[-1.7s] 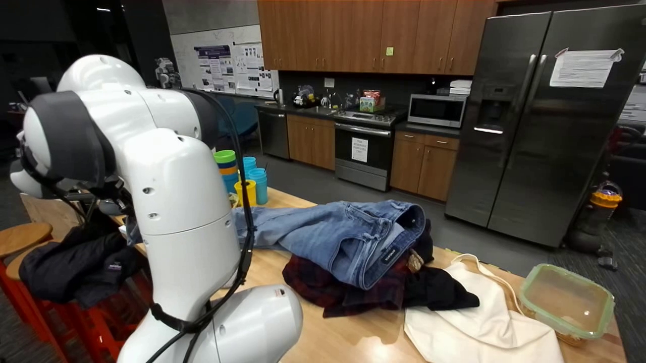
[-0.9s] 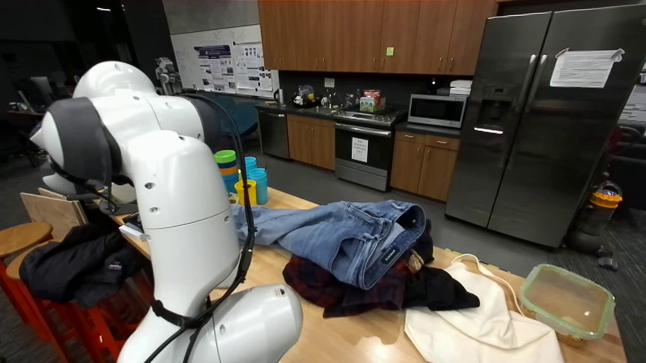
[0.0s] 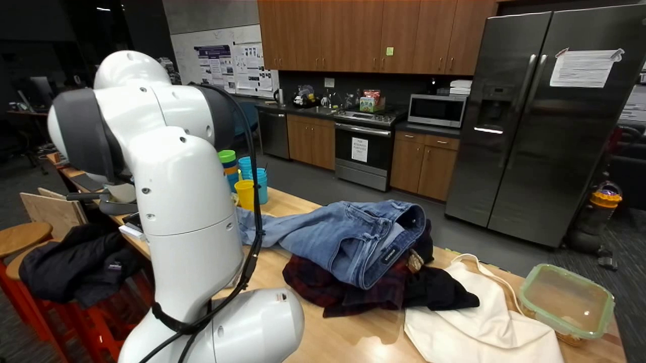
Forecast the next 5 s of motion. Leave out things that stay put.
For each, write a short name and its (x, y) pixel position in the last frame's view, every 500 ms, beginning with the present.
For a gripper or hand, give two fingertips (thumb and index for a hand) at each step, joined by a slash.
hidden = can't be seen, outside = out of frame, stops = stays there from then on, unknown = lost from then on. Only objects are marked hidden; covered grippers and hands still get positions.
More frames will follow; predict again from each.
gripper: (189, 178)/(191, 182) (194, 170)/(198, 182) (206, 155)/(207, 175) (241, 148)/(237, 170) (272, 159)/(262, 181) (295, 163)/(278, 185) (316, 167)/(293, 186) (328, 177)/(303, 193) stops

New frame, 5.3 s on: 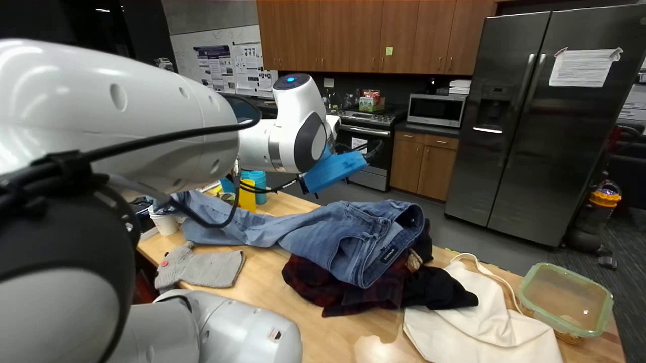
blue jeans: (321, 234) (321, 234) (321, 234) (321, 234) (321, 234) (321, 234) (321, 234) (321, 234) (323, 236) (332, 250) (342, 267)
dark red plaid shirt: (353, 276) (353, 276) (353, 276) (353, 276) (353, 276) (353, 276) (353, 276) (353, 276) (355, 278) (361, 289) (367, 306)
black garment: (436, 288) (436, 288) (436, 288) (436, 288) (436, 288) (436, 288) (436, 288) (436, 288) (437, 290) (451, 298) hidden
cream tote bag: (481, 324) (481, 324) (481, 324) (481, 324) (481, 324) (481, 324) (481, 324) (481, 324) (481, 324) (494, 328) (510, 335)
gripper: (346, 183)/(318, 196) (366, 203)/(334, 207) (380, 202)/(346, 199) (382, 211)/(349, 206) (388, 230)/(356, 222) (393, 239)/(363, 229) (385, 238)/(373, 234) (381, 236)/(379, 235) (389, 237)/(387, 236) (412, 257)/(410, 255) (435, 286)/(433, 285)

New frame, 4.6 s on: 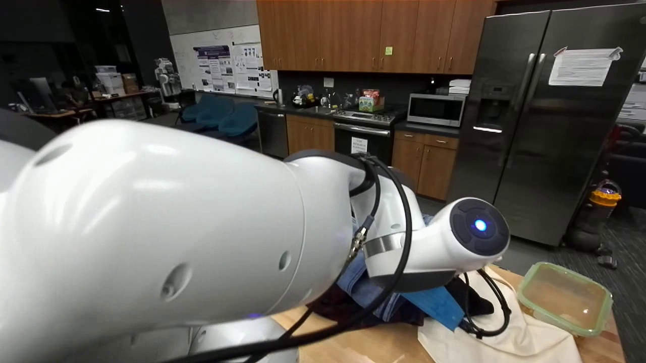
blue jeans: (334, 254) (344, 270) (346, 274) (348, 277) stops
dark red plaid shirt: (362, 292) (368, 309) (370, 315) (371, 319) stops
black garment: (455, 299) hidden hidden hidden hidden (479, 331) stops
cream tote bag: (498, 330) (514, 336) hidden hidden hidden (524, 338) stops
person's hand: outside outside outside outside outside outside outside outside (528, 176)/(529, 183) (376, 165)/(380, 170) outside
gripper: (419, 264)/(417, 263) (437, 289)/(435, 287) (444, 300)/(442, 298) (455, 315)/(453, 313) (469, 308)/(444, 292) (440, 249)/(393, 241) (376, 197)/(337, 206) (322, 175)/(291, 192) (302, 180)/(275, 197) (295, 175)/(273, 193) (310, 170)/(289, 187)

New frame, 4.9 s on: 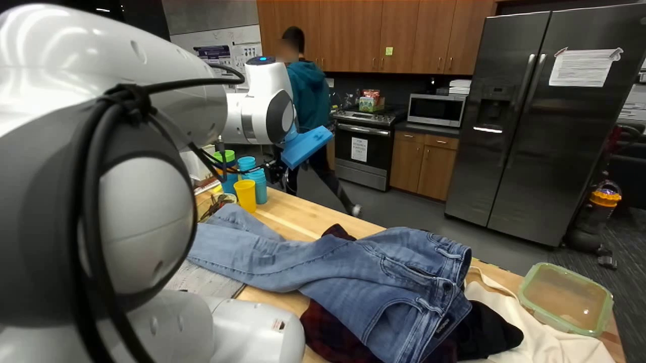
gripper: (304, 171)/(283, 188) (327, 176)/(305, 191) (334, 194)/(311, 206) (334, 201)/(312, 213) (334, 201)/(312, 213) (332, 203)/(310, 216) (318, 219)/(297, 232) (316, 225)/(296, 237) (331, 226)/(312, 238) (337, 242)/(319, 254) (333, 249)/(324, 255)

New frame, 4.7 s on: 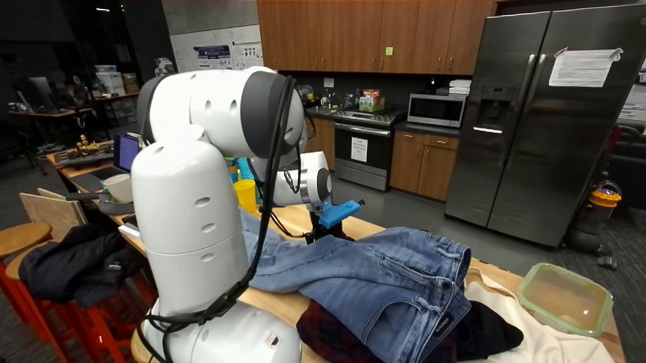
blue jeans: (349, 278) (349, 277) (348, 274) (347, 271) (347, 269) (346, 268) (342, 265) (337, 263) stops
dark red plaid shirt: (371, 322) (371, 321) (371, 319) (370, 317) (369, 316) (369, 314) (367, 311) (363, 309) stops
gripper: (335, 249)/(321, 258) (330, 248)/(327, 250) (330, 230)/(328, 232) (339, 214)/(337, 215) (357, 209)/(354, 210) (360, 201)/(358, 202) (346, 197)/(345, 198) (340, 197)/(337, 198) (344, 192)/(331, 198) (346, 189)/(326, 199) (344, 200)/(323, 212)

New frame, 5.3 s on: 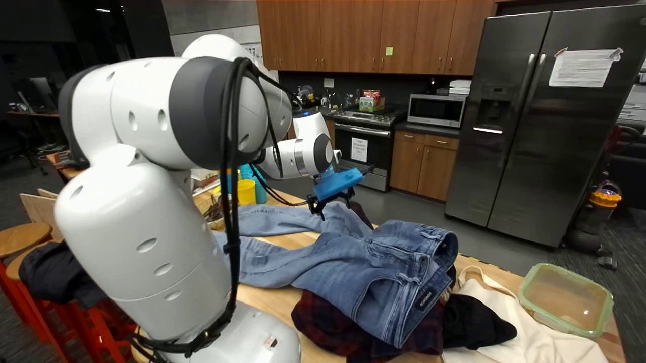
gripper: (347, 208)/(324, 219) (357, 229)/(330, 236) (365, 231)/(335, 237) (366, 222)/(336, 229) (368, 235)/(338, 242) (359, 243)/(331, 252) (340, 237)/(318, 252) (325, 238)/(313, 256) (321, 245)/(319, 253) (323, 242)/(322, 243) (323, 228)/(323, 229)

